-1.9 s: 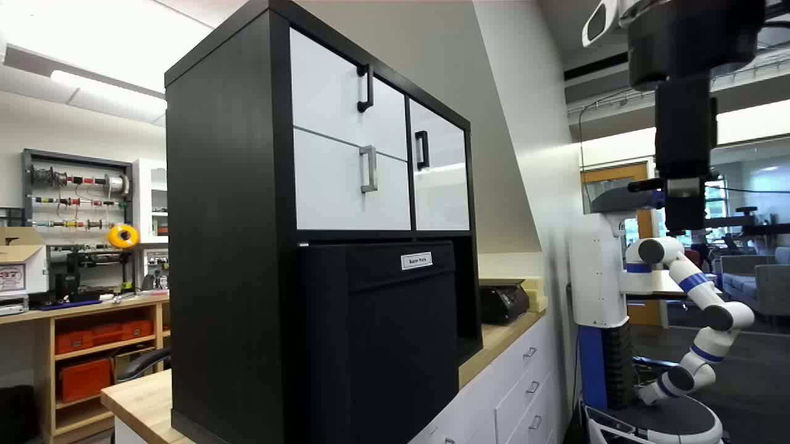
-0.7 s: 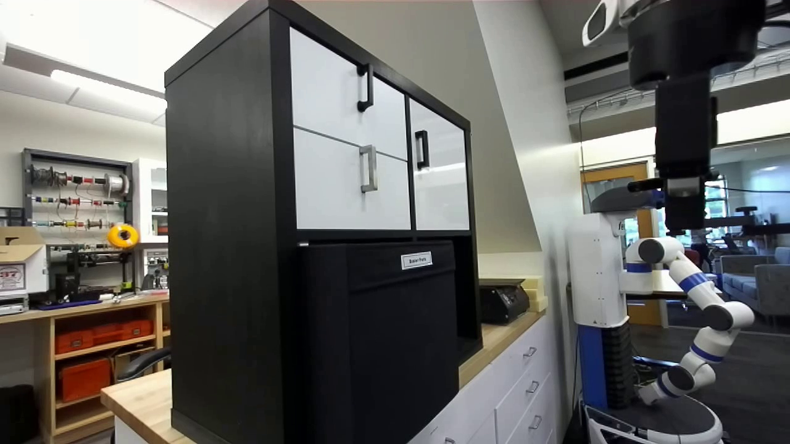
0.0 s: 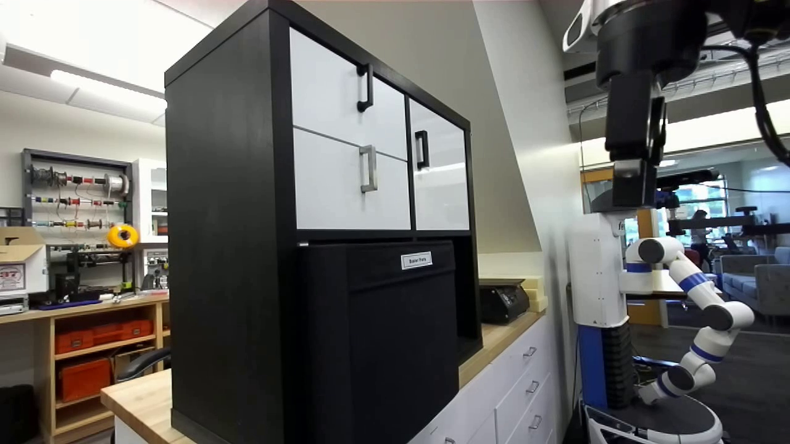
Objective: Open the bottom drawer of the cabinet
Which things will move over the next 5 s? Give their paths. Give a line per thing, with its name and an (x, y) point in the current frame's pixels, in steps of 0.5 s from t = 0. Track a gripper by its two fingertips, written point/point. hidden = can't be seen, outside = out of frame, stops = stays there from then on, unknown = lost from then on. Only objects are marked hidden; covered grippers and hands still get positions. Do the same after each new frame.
gripper: (637, 203)/(624, 205) (590, 191)/(577, 184) (552, 176)/(540, 168) (552, 177)/(541, 168) (538, 170)/(523, 163) (510, 170)/(488, 169) (479, 174)/(455, 176) (456, 169)/(429, 169) (423, 171)/(395, 171) (401, 170)/(372, 169) (390, 175)/(361, 175)

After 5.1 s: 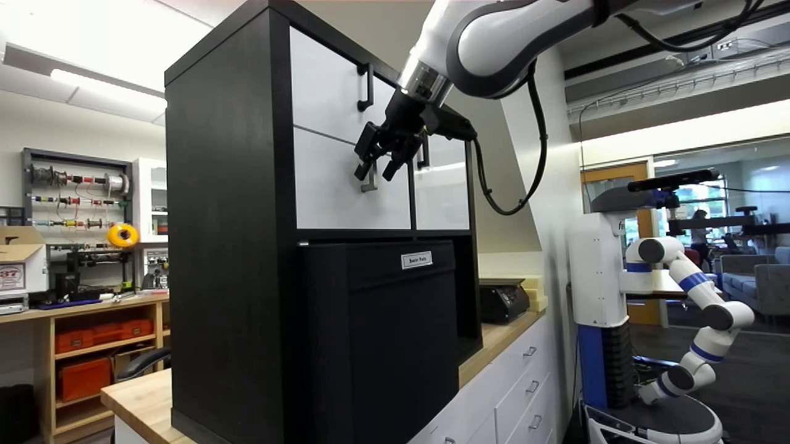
white drawer with silver handle: (352, 184) (352, 184) (352, 184) (359, 182) (374, 178) (390, 174) (404, 170) (413, 167) stops
gripper: (385, 178)/(359, 178) (377, 184)/(366, 184) (372, 184)/(367, 184) (380, 182)/(376, 182) (403, 177)/(398, 177) (431, 172)/(426, 172) (454, 167)/(450, 167) (468, 165)/(464, 165) (488, 191)/(479, 192) (521, 222)/(499, 230) (551, 227)/(527, 238)

